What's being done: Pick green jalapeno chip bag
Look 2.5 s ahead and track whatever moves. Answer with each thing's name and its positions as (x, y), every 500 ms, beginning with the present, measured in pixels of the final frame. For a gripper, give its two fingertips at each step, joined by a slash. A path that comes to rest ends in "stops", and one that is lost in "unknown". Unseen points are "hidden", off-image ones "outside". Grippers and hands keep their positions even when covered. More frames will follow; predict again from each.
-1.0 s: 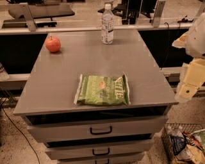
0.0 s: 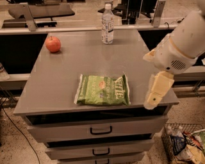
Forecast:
green jalapeno chip bag: (102, 90) (102, 90) (102, 91) (102, 84) (102, 77) (102, 73)
robot gripper: (144, 58)/(148, 107) (121, 71)/(122, 112) (105, 78)/(103, 108) (105, 74)/(103, 94) (104, 70)/(103, 80) (104, 67)/(103, 71)

